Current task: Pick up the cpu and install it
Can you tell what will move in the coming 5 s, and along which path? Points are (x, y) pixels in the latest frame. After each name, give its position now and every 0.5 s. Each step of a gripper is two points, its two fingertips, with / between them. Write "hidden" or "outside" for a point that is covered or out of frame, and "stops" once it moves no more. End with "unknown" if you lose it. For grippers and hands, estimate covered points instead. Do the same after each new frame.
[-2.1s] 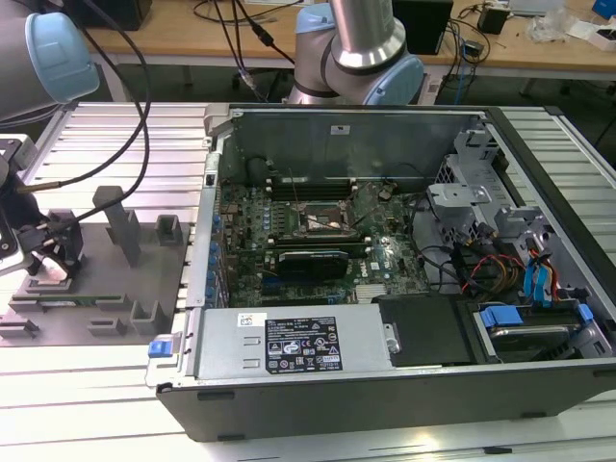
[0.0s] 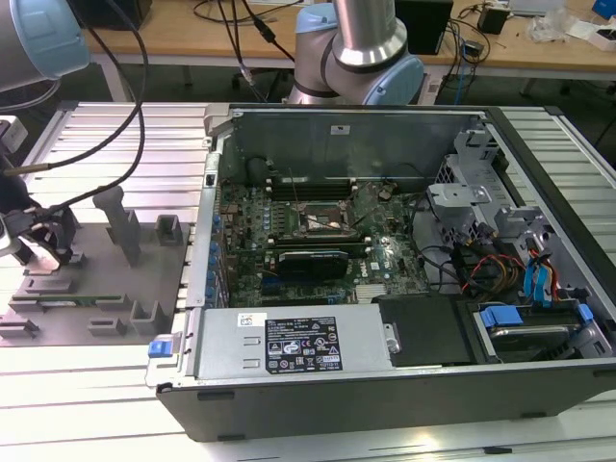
square silver CPU: (42, 261) (36, 254) (30, 247) (24, 240) (20, 235) (16, 229) (12, 224) (8, 219) (4, 212) (1, 206) (0, 201)
gripper: (70, 264)/(38, 264) (70, 264)/(38, 264) (70, 264)/(37, 264) (62, 252)/(28, 253) (52, 237)/(16, 238) (48, 232)/(12, 232) (45, 227)/(9, 228) (42, 222)/(5, 223) (38, 216)/(1, 217) (34, 210)/outside (31, 205)/outside

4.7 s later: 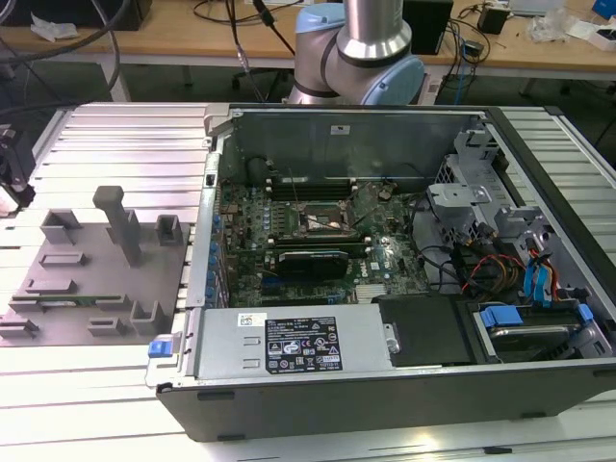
gripper: (33, 208)/outside (29, 203)/outside (26, 198)/outside (22, 191)/outside (18, 186)/outside (13, 179)/outside (9, 172)/outside (4, 165)/outside outside outside outside

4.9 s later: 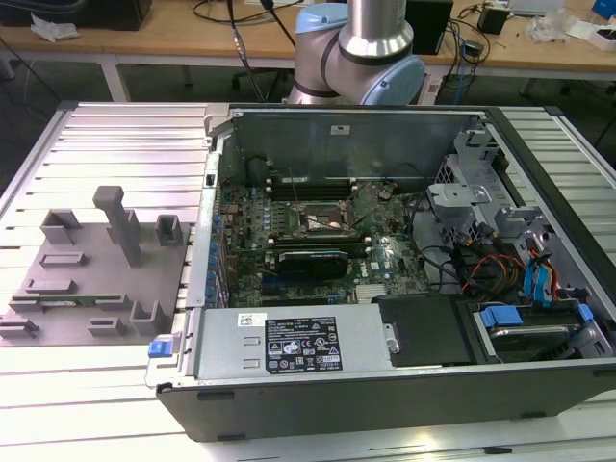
square silver CPU: hidden hidden hidden (9, 139) (30, 139) (54, 139) (79, 139) (101, 138) (124, 138) (144, 138) (170, 138)
gripper: outside (0, 147)/outside (23, 147)/outside (45, 146)/(1, 146) (65, 146)/(21, 146) (90, 146)/(47, 146) (114, 146)/(70, 146) (133, 145)/(90, 145) (154, 145)/(111, 145) (176, 145)/(133, 145) (202, 144)/(160, 144)

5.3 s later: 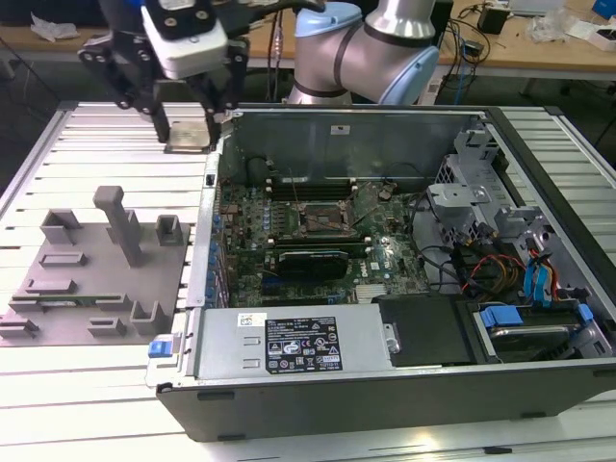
square silver CPU: (188, 138) (217, 137) (242, 137) (259, 138) (276, 138) (294, 139) (307, 142) (315, 149) (323, 155) (332, 158) (338, 159)
gripper: (217, 144)/(175, 144) (240, 144)/(198, 144) (268, 143)/(227, 143) (298, 143)/(257, 143) (321, 143)/(280, 143) (321, 143)/(281, 143) (327, 147)/(287, 147) (334, 153)/(295, 153) (343, 159)/(305, 159) (350, 161)/(312, 161) (356, 162)/(318, 162)

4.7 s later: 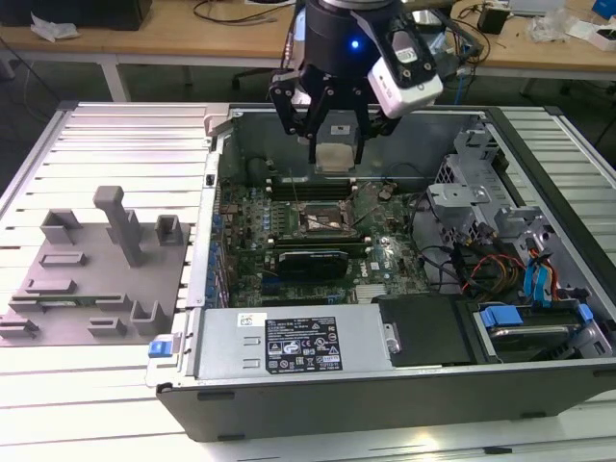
square silver CPU: (335, 159) (340, 159) (346, 160) (354, 161) (360, 163) (357, 168) (355, 173) (353, 178) (352, 183) (350, 189) (349, 193)
gripper: (352, 162)/(314, 162) (358, 162)/(320, 162) (365, 163)/(327, 163) (372, 164)/(334, 164) (377, 166)/(340, 166) (374, 171)/(338, 171) (371, 174)/(336, 174) (369, 180)/(335, 180) (368, 186)/(334, 186) (366, 191)/(333, 191) (364, 196)/(332, 196)

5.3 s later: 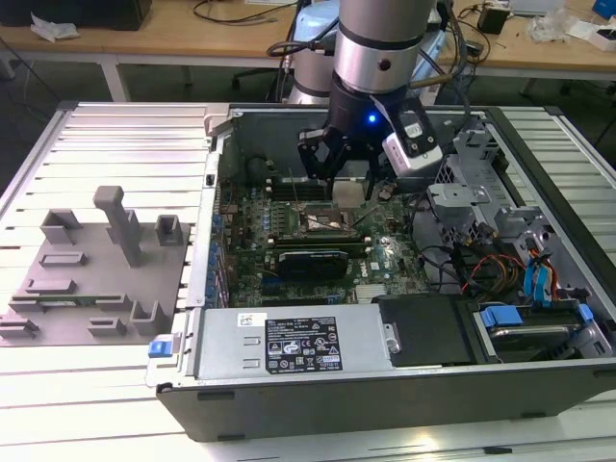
square silver CPU: (348, 195) (346, 196) (340, 195) (336, 195) (333, 197) stops
gripper: (363, 198)/(331, 198) (360, 198)/(328, 198) (356, 196)/(325, 196) (351, 198)/(320, 198) (348, 199)/(318, 200) (346, 203)/(317, 203) stops

